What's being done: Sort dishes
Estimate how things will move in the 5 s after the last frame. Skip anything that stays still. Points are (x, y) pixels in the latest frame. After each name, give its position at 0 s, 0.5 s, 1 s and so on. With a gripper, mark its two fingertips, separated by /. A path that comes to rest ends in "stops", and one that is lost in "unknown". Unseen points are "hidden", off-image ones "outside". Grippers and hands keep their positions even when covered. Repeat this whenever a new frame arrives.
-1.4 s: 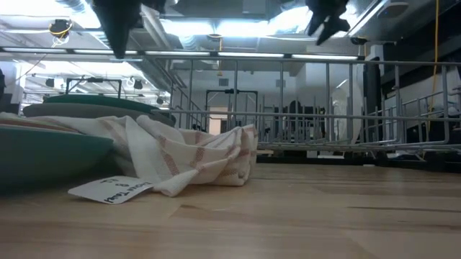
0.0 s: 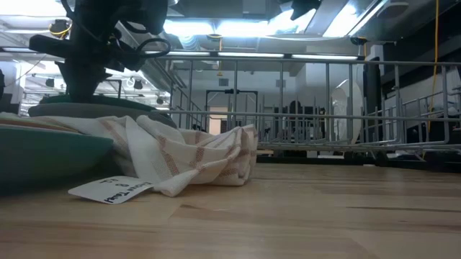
dark green plate: (102, 109) (118, 82) (134, 54) (150, 27) (163, 23) (176, 18) (184, 23) (194, 30) (200, 38) (200, 34) (210, 26)
robot's left gripper: (78, 108)/(78, 108) (86, 71)/(86, 71) (110, 12)/(110, 12) outside outside outside outside (158, 1)/(153, 1) outside/(160, 3) outside outside
robot's right gripper: (292, 10)/(290, 20) (285, 8)/(281, 17) (269, 12)/(261, 21) outside outside/(218, 3) (230, 22)/(216, 26) (235, 31)/(226, 33) (237, 35)/(234, 36) (238, 46)/(236, 46) (239, 46)/(236, 46) (245, 27)/(242, 27)

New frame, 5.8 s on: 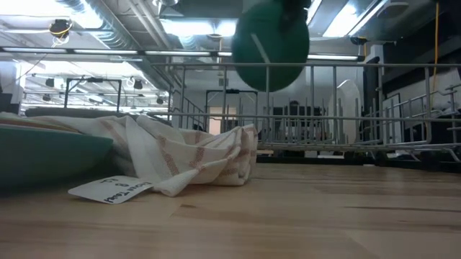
dark green plate: (271, 45) (288, 62) (306, 79) (320, 93) (323, 98) (325, 100) (326, 103) (326, 104) stops
wire dish rack: (312, 109) (312, 109) (312, 109) (312, 108) (315, 106) (320, 109) stops
robot's left gripper: outside (189, 49)/(188, 49) (189, 66)/(188, 67) (189, 67)/(188, 67) (189, 67)/(188, 67) (189, 66)/(187, 66) stops
robot's right gripper: (279, 33)/(279, 34) (299, 44)/(301, 46) (311, 62)/(314, 63) (311, 73)/(314, 75) (315, 78)/(321, 81) (317, 80)/(325, 82) (324, 80)/(333, 83) (323, 80)/(333, 83) (328, 81)/(338, 83) (319, 78)/(329, 81) (324, 84)/(335, 85)

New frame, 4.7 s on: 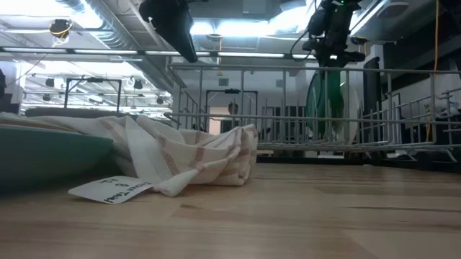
dark green plate: (326, 106) (328, 107) (329, 108) (331, 110) (333, 111) (334, 112) stops
gray plate: (99, 122) (99, 122) (99, 122) (99, 122) (99, 122) (99, 122) (99, 122) (100, 123) (101, 124) (104, 118) (106, 106)
robot's left gripper: (191, 63)/(190, 63) (191, 63)/(189, 63) (191, 63)/(189, 63) (191, 63)/(189, 63) (191, 62)/(189, 62) (158, 46)/(155, 45) (123, 48)/(121, 45) (85, 95)/(80, 96) (79, 116)/(73, 119) (77, 120)/(76, 121) (90, 85)/(90, 85)
robot's right gripper: (321, 79)/(330, 81) (327, 89)/(340, 90) (327, 79)/(341, 80) (330, 83)/(343, 83) (320, 52)/(333, 54) (282, 29)/(289, 37) (238, 43)/(236, 45) (248, 44)/(243, 44) (249, 44)/(244, 44) (249, 44)/(243, 44) (240, 31)/(233, 37)

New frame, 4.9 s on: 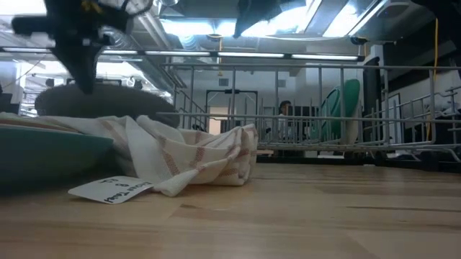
gray plate: (107, 112) (106, 78) (121, 59) (136, 40) (142, 32) (136, 35) (140, 36) (153, 35) (166, 34) (216, 43) (281, 56)
robot's left gripper: (90, 93)/(89, 93) (77, 39)/(77, 38) outside outside outside outside outside (126, 1)/outside outside outside outside
robot's right gripper: (241, 33)/(234, 38) (228, 19)/(219, 24) (209, 5)/(197, 11) (190, 14)/(179, 19) (180, 28)/(175, 34) (173, 30)/(172, 31) (171, 29)/(170, 29) (175, 33)/(174, 33) (192, 27)/(192, 28) (236, 32)/(237, 32) (284, 43)/(285, 44)

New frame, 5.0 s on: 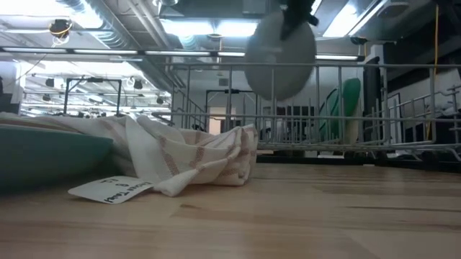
gray plate: (280, 55) (289, 69) (297, 83) (304, 94) (308, 84) (310, 84) (308, 85) (308, 89) (309, 96) (309, 105) (311, 106)
robot's right gripper: (282, 41)/(283, 42) (297, 51)/(297, 52) (302, 61)/(303, 61) (298, 72)/(299, 72) (303, 63)/(304, 63) (304, 63)/(305, 64) (304, 63)/(305, 64) (303, 63)/(304, 63) (305, 79)/(306, 79) (302, 91)/(306, 92) (303, 86)/(311, 89)

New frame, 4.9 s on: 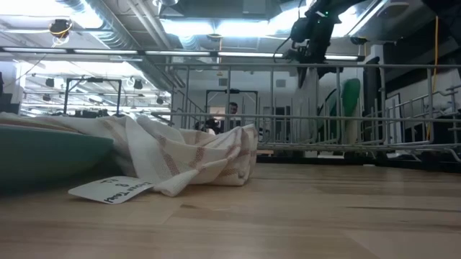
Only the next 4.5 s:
light green plate: hidden hidden hidden hidden hidden hidden hidden (103, 112) (101, 80) (124, 36)
robot's left gripper: outside outside outside (136, 23)/(135, 21) (106, 87)/(101, 88) (98, 122)/(93, 126) (94, 134)/(91, 138) (94, 125)/(93, 126) (76, 63)/(76, 63) outside
robot's right gripper: (300, 88)/(308, 91) (315, 79)/(324, 81) (322, 65)/(330, 65) (298, 50)/(303, 52) (274, 24)/(274, 28) (270, 10)/(268, 15) (270, 11)/(268, 16) (270, 25)/(267, 29) (245, 29)/(240, 32) (217, 1)/(209, 5)

